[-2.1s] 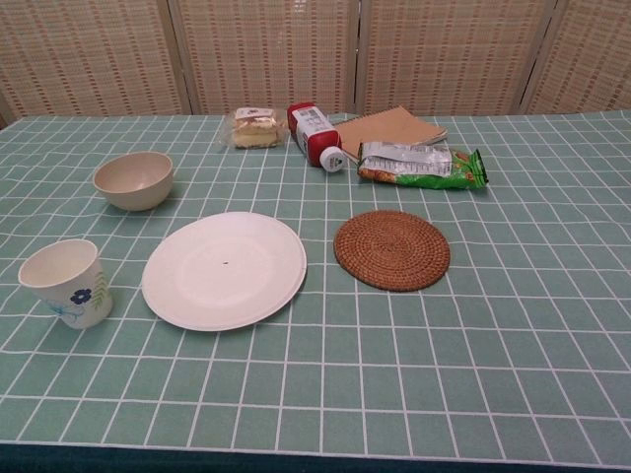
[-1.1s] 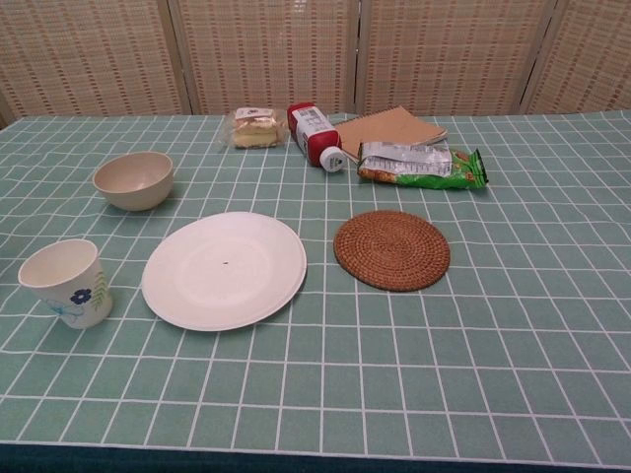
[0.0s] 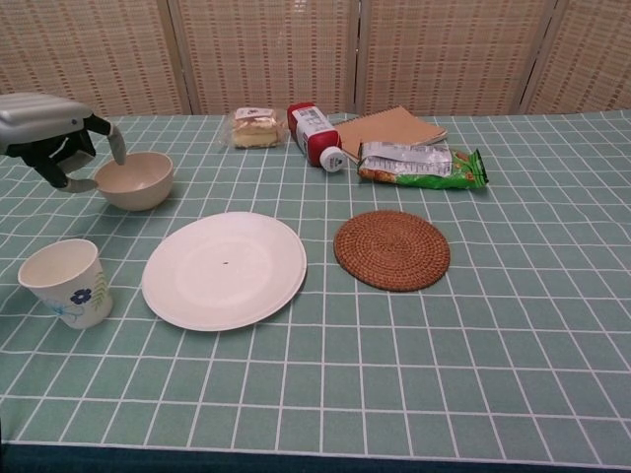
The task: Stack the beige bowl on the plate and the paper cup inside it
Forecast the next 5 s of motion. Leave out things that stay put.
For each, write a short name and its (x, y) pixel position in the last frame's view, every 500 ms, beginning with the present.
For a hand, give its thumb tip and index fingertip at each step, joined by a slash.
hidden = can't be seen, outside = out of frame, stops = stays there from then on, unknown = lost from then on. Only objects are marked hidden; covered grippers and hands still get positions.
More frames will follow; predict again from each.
beige bowl: (134, 180) (134, 180) (135, 176) (137, 168) (155, 155) (229, 184) (222, 226) (219, 245) stops
silver robot hand: (97, 184)/(121, 163) (113, 201)/(134, 186) (117, 200)/(123, 189) (123, 199)/(117, 191) (132, 189)/(129, 182) (191, 217)/(190, 211) (180, 250)/(182, 244) (171, 256)/(190, 252) (149, 214)/(193, 200) (95, 236)/(175, 174) (65, 275)/(153, 198)

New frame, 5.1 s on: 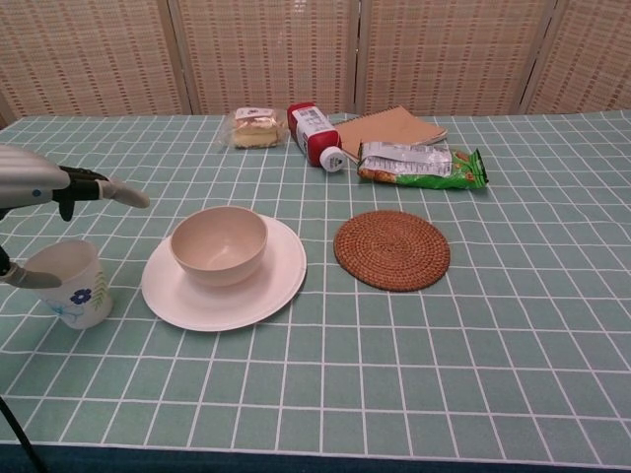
floral paper cup: (69, 283) (69, 283) (68, 284) (70, 259) (124, 200) (185, 201) (211, 218) (229, 236) (218, 235) stops
silver robot hand: (60, 283)/(148, 204) (54, 298)/(140, 224) (52, 303)/(109, 261) (59, 275)/(96, 247) (115, 213)/(150, 187) (176, 212)/(212, 187) (187, 228)/(238, 187) (187, 243)/(256, 183) (143, 190)/(205, 114) (68, 156)/(115, 85) outside

